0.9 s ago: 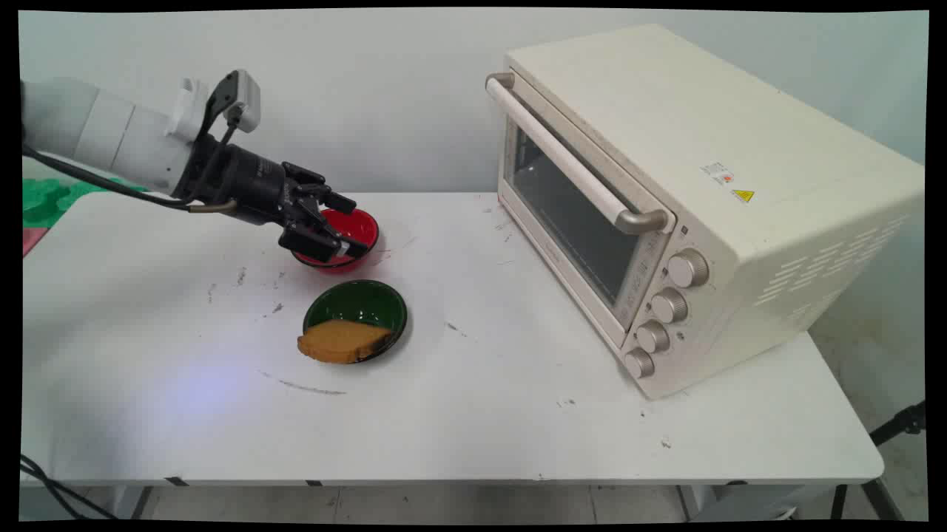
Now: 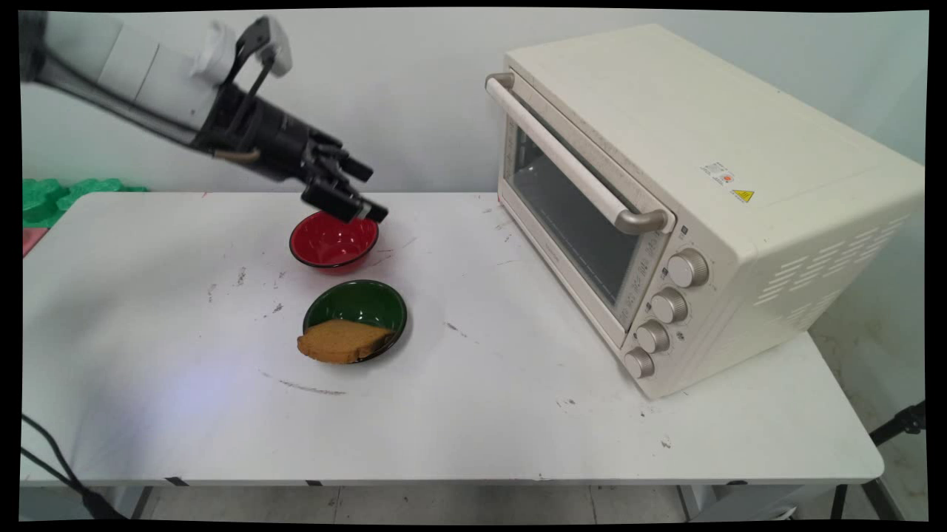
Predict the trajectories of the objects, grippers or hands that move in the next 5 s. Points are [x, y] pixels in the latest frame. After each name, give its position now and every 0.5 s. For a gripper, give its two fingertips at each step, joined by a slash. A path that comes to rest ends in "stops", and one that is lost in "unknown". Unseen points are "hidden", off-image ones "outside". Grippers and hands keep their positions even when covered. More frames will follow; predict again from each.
cream oven door with glass window and handle: [573, 204] [573, 204] [573, 204] [573, 204] [573, 204] [571, 204] [567, 206] [563, 208] [555, 211] [544, 216] [530, 223]
black robot gripper: [385, 216]/[370, 174] [427, 162]/[408, 126] [490, 118]/[465, 83] [531, 111]/[503, 77] [559, 111]/[529, 79] [560, 122]/[531, 91] [552, 134]/[528, 103] [545, 145]/[524, 114] [530, 154]/[512, 126] [509, 163]/[492, 139] [488, 182]/[470, 159]

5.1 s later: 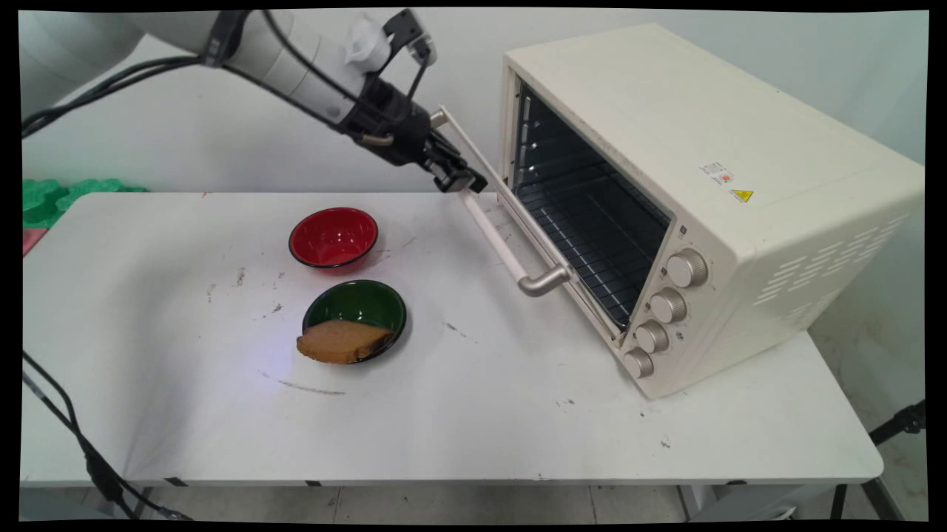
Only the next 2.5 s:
cream oven door with glass window and handle: [527, 225] [516, 233] [508, 241] [501, 248] [497, 256] [496, 260]
black robot gripper: [482, 186]/[465, 164] [463, 202]/[445, 181] [450, 218]/[433, 201] [439, 232]/[422, 218] [429, 243]/[413, 228] [423, 248]/[408, 233]

